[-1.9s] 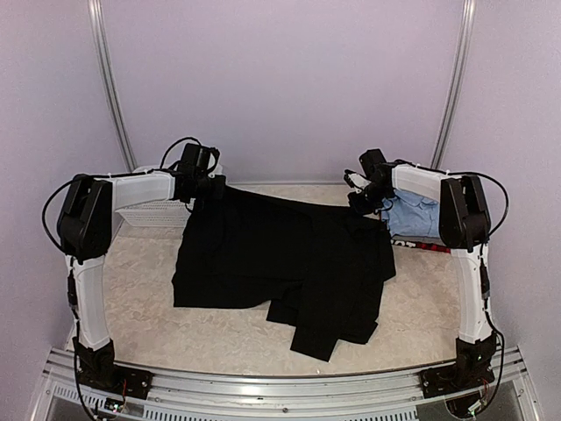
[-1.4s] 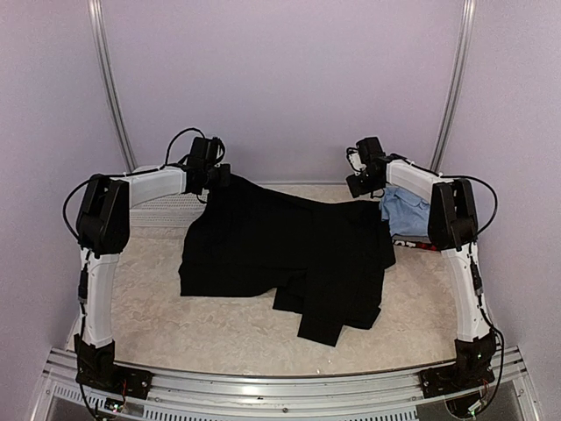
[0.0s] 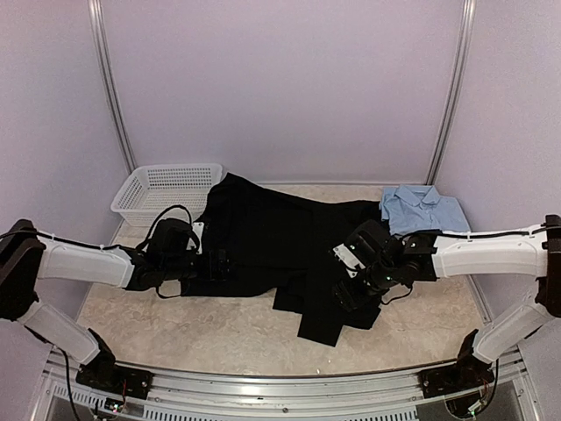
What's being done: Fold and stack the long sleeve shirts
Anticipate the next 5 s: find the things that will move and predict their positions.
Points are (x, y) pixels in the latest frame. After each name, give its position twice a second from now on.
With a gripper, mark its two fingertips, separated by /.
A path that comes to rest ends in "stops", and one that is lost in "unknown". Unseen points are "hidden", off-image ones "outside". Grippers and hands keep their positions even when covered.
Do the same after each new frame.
black long sleeve shirt: (290, 252) (290, 253) (286, 267) (281, 288) (280, 292) (280, 292) (280, 292) (280, 292) (279, 291) (279, 289) (281, 284)
robot's left gripper: (210, 261)/(237, 262) (217, 272)/(240, 274) (204, 292)/(227, 295) (197, 317)/(222, 320) (190, 314)/(221, 318) (192, 277)/(227, 278) (198, 273)/(232, 274) (201, 273)/(235, 275) (198, 271)/(232, 273) (196, 265)/(230, 267) (194, 259)/(228, 261)
robot's right gripper: (333, 299)/(350, 288) (346, 314)/(362, 307) (352, 328)/(366, 324) (366, 354)/(380, 349) (360, 338)/(377, 329) (335, 387)/(346, 368) (328, 397)/(338, 377) (332, 389)/(332, 388) (335, 379)/(335, 379) (349, 266)/(349, 266) (354, 188)/(354, 188)

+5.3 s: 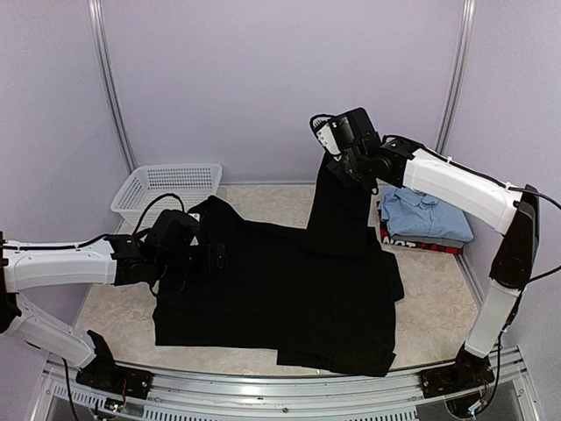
robot's right gripper: (349, 157)/(349, 157) (355, 120)/(355, 120) (338, 172)/(338, 172) (333, 209)/(333, 209) (320, 239)/(324, 236) (321, 243)/(342, 226) (316, 352)/(331, 324) (336, 378)/(349, 354) (349, 366)/(349, 366) (346, 334)/(346, 334) (353, 299)/(353, 299)

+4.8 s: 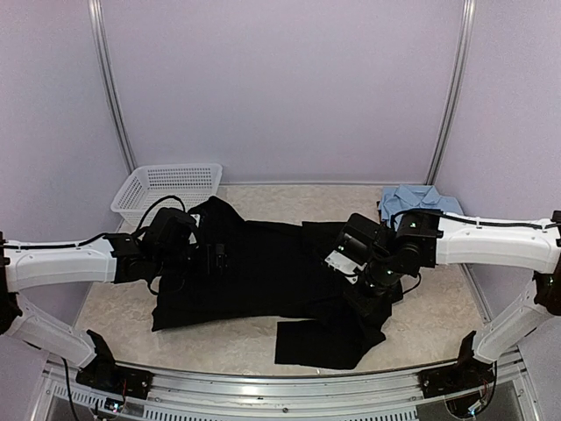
robot's left gripper: (200, 258)/(232, 259) (204, 279)/(233, 287) (224, 287)/(249, 305) (225, 291)/(253, 317) (219, 298)/(238, 318) (209, 303)/(221, 316) (209, 300)/(212, 303) (209, 289)/(209, 289) (205, 287)/(210, 295) (204, 280)/(211, 292) (197, 278)/(205, 293)
robot's right gripper: (351, 302)/(351, 302) (356, 293)/(356, 293) (356, 290)/(356, 290) (353, 292)/(353, 292) (353, 292)/(353, 292) (353, 292)/(353, 292) (353, 291)/(353, 291) (354, 291)/(354, 291) (358, 287)/(358, 287) (363, 283)/(363, 283) (364, 282)/(364, 282)

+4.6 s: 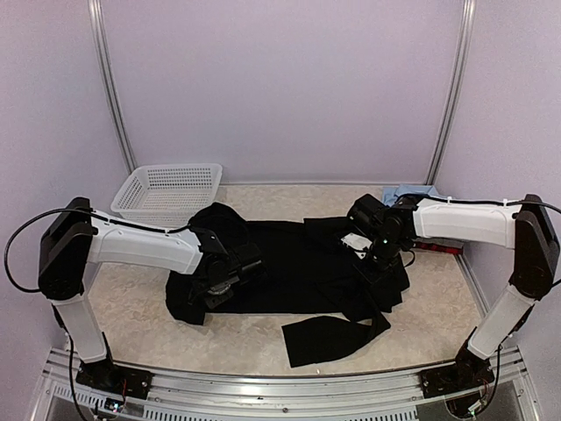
robot's left gripper: (202, 279)/(210, 292) (197, 278)/(205, 294) (191, 276)/(201, 293) (182, 270)/(191, 288) (175, 265)/(185, 283) (170, 260)/(181, 277) (166, 255)/(180, 273) (167, 242)/(185, 262) (179, 226)/(206, 245) (184, 229)/(212, 249) (185, 229)/(212, 249)
robot's right gripper: (362, 283)/(362, 283) (364, 282)/(364, 282) (365, 281)/(365, 281) (366, 281)/(366, 281) (366, 281)/(366, 281) (358, 275)/(367, 269) (364, 259)/(380, 250) (370, 263)/(389, 254) (365, 324)/(383, 315) (372, 320)/(372, 320) (366, 270)/(366, 270)

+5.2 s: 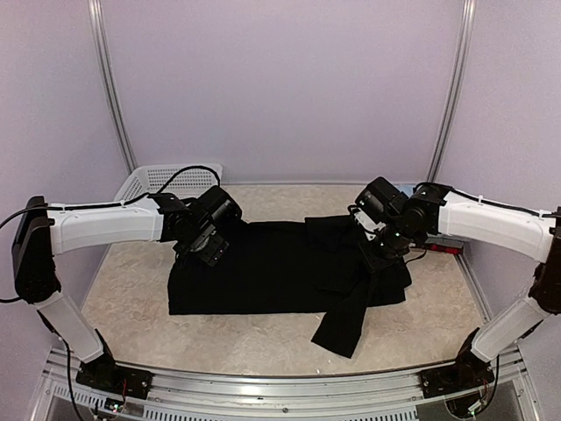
robot's left gripper: (186, 229)/(214, 249) (207, 231)/(235, 250) (212, 233)/(240, 252) (212, 233)/(240, 253) (211, 233)/(240, 252) (211, 232)/(239, 252) (209, 232)/(238, 252) (209, 232)/(237, 252) (207, 231)/(236, 250) (233, 234)/(262, 249) (283, 224)/(305, 229)
robot's right gripper: (368, 263)/(368, 263) (359, 252)/(362, 251) (369, 280)/(389, 274) (371, 314)/(388, 311) (375, 315)/(375, 314) (378, 257)/(378, 257) (366, 216)/(366, 216) (346, 199)/(346, 199) (333, 178)/(333, 178) (328, 194)/(328, 194) (325, 202)/(325, 202)

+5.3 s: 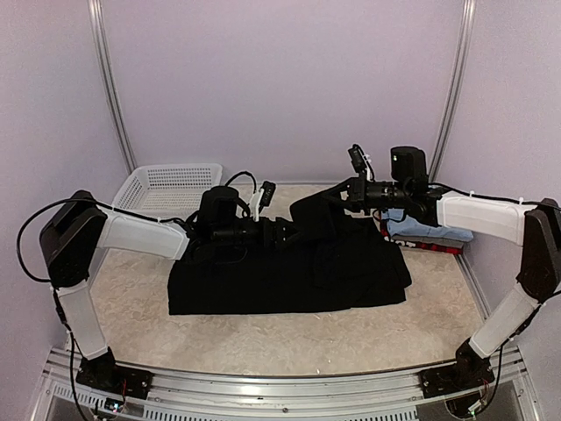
robot's left gripper: (285, 230)/(303, 232) (301, 236)/(310, 237) (308, 229)/(308, 229) (297, 187)/(297, 187) (308, 187)/(308, 187) (312, 191)/(312, 191) (311, 213)/(313, 209) (294, 232)/(305, 233) (276, 209)/(292, 216) (288, 214)/(296, 238) (315, 216)/(316, 240)
robot's right gripper: (325, 195)/(325, 195) (324, 195)/(324, 195) (326, 199)/(326, 199) (337, 198)/(348, 203) (336, 209)/(347, 215) (328, 213)/(335, 218) (331, 189)/(331, 189) (341, 192)/(341, 192) (336, 202)/(336, 202) (332, 223)/(332, 223) (328, 245)/(328, 245)

